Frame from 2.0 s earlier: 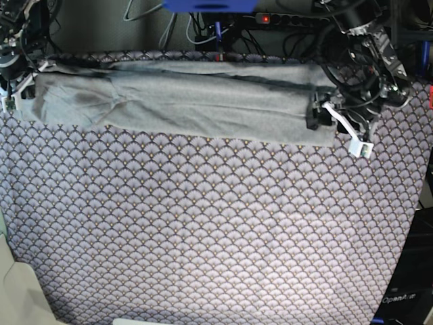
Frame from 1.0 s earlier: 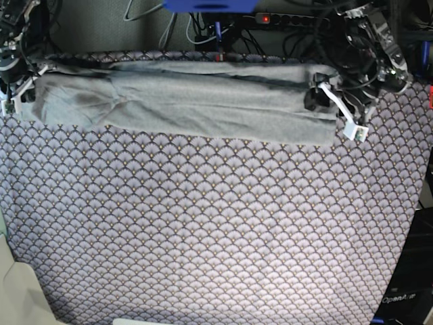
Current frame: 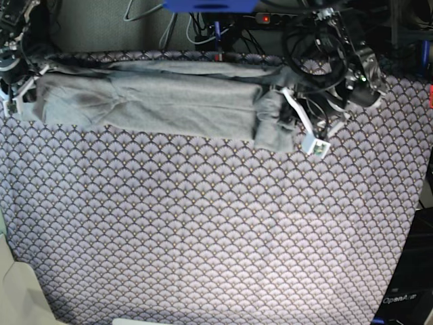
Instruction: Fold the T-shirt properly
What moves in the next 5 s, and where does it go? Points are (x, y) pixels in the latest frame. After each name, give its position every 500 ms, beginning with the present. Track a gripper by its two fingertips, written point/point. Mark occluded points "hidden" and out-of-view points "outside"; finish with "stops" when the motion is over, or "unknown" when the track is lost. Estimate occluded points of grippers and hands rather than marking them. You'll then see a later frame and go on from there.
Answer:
grey T-shirt: (170, 101) (157, 101) (143, 102) (134, 100) stops
robot's left gripper: (284, 119)/(282, 118) (245, 130)/(243, 129) (170, 124)/(168, 122) (146, 118)/(145, 116) (153, 133)/(124, 94) (182, 118)/(181, 118) (188, 109)/(188, 109) (196, 109)/(195, 109) stops
robot's right gripper: (36, 98)/(30, 100) (37, 99)/(31, 100) (36, 102)/(31, 103) (36, 102)/(30, 103) (36, 102)/(30, 103) (27, 114)/(21, 116) (11, 118)/(2, 119) (24, 94)/(9, 90) (44, 95)/(29, 92) (43, 100)/(32, 97) (40, 108)/(38, 108)

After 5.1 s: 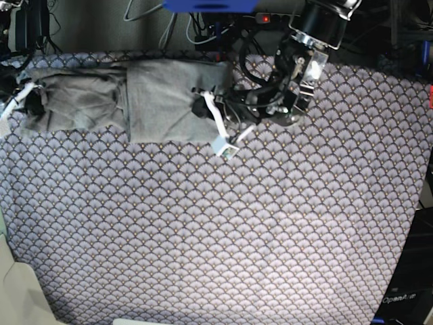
grey T-shirt: (134, 100) (145, 101) (155, 102) (166, 104) (178, 103) (181, 100) stops
robot's left gripper: (197, 110)/(196, 109) (197, 112)/(197, 112) (199, 123)/(199, 123) (246, 121)/(246, 121) (246, 118)/(245, 118) (246, 116)/(246, 116) (260, 120)/(260, 120) (285, 126)/(285, 126) (285, 132)/(285, 132) (271, 128)/(271, 128) (274, 116)/(274, 116)
robot's right gripper: (41, 111)/(39, 111) (84, 106)/(82, 107) (125, 116)/(123, 117) (176, 119)/(174, 120) (216, 119)/(214, 121) (223, 109)/(212, 120) (208, 109)/(201, 118) (197, 94)/(196, 95) (242, 58)/(242, 60) (220, 51)/(219, 53) (216, 87)/(215, 89)

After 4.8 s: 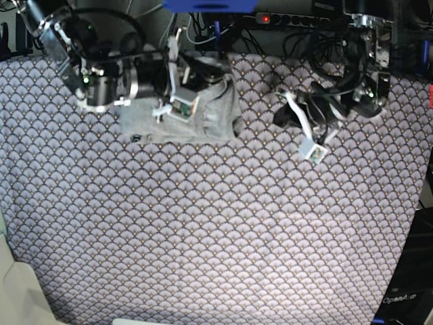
grey T-shirt: (181, 100) (181, 100) (181, 100) (181, 100) (181, 100) (181, 100) (181, 101) (181, 107) (185, 119) (184, 124) (183, 125)
robot's left gripper: (273, 121)/(273, 121) (290, 116)/(290, 116) (290, 124)/(290, 124) (288, 124)/(288, 123) (242, 110)/(242, 110) (183, 62)/(183, 62) (200, 57)/(200, 57) (203, 73)/(203, 73) (228, 111)/(228, 111) (256, 137)/(256, 137) (244, 125)/(244, 125)
robot's right gripper: (220, 74)/(220, 76) (210, 93)/(210, 94) (232, 81)/(232, 83) (223, 99)/(223, 101) (122, 134)/(121, 135) (119, 109)/(118, 110) (120, 106)/(119, 108) (120, 107)/(119, 108) (119, 107)/(117, 108) (119, 110)/(117, 112) (99, 141)/(98, 142)

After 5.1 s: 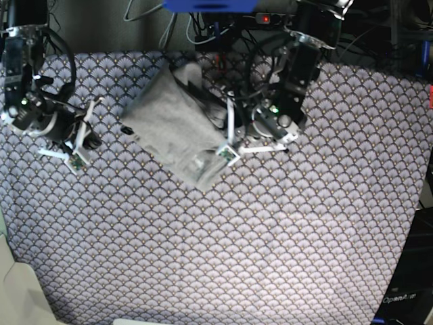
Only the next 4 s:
grey T-shirt: (183, 125) (179, 127) (176, 129) (173, 130) stops
robot's left gripper: (239, 122)/(239, 122) (231, 130)/(231, 130) (216, 152)/(216, 152) (211, 166)/(210, 166) (207, 189)/(207, 189) (353, 107)/(353, 107) (310, 12)/(309, 12) outside (287, 23)/(287, 23)
robot's right gripper: (99, 143)/(98, 144) (120, 117)/(119, 118) (135, 89)/(133, 90) (141, 75)/(139, 76) (109, 78)/(107, 79) (46, 58)/(44, 58) (39, 2)/(37, 2) outside outside

